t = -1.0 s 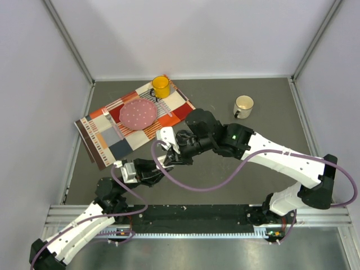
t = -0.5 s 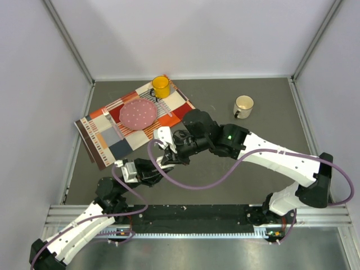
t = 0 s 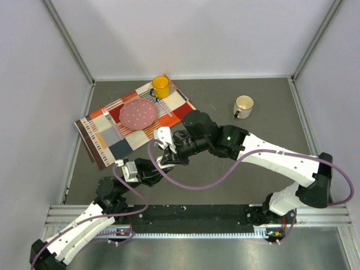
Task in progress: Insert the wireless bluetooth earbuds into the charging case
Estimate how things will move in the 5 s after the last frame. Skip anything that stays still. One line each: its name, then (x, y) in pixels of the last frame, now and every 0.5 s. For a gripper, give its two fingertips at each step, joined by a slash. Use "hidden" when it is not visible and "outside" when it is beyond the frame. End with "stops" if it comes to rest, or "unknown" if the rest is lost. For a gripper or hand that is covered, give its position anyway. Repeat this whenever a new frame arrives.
white charging case: (165, 163) (163, 161) (164, 159) (167, 157) (165, 159) (166, 160) (170, 160) (173, 160) (174, 158) (180, 150) (192, 147)
robot's left gripper: (170, 161)/(172, 166) (169, 160)/(171, 165) (168, 158)/(171, 163) (171, 156)/(173, 161) (168, 157)/(171, 162) (171, 161)/(173, 166) (176, 160)/(178, 165) (177, 158)/(179, 163) (177, 156)/(180, 161) (180, 148)/(183, 151) (193, 151)/(196, 151)
robot's right gripper: (161, 164)/(161, 164) (163, 163)/(163, 162) (166, 158)/(167, 152) (168, 141)/(177, 123) (181, 130)/(197, 124) (177, 133)/(193, 127) (172, 149)/(186, 139) (179, 149)/(193, 137) (172, 153)/(184, 140) (198, 135)/(215, 128) (201, 134)/(219, 129)

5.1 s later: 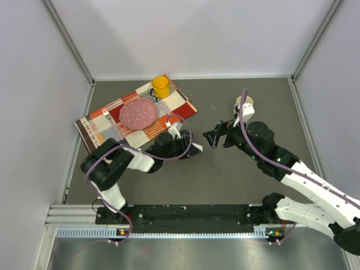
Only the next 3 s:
robot's left gripper: (198, 151)/(201, 150) (199, 150)/(202, 148) (196, 151)/(201, 149) (194, 151)/(200, 149) (179, 152)/(188, 150) (156, 141)/(173, 139) (140, 143)/(157, 142)
robot's right gripper: (204, 133)/(222, 127) (211, 128)/(229, 124) (209, 129)/(227, 125) (209, 131)/(227, 126) (209, 131)/(227, 126) (212, 130)/(230, 126) (210, 125)/(229, 121)

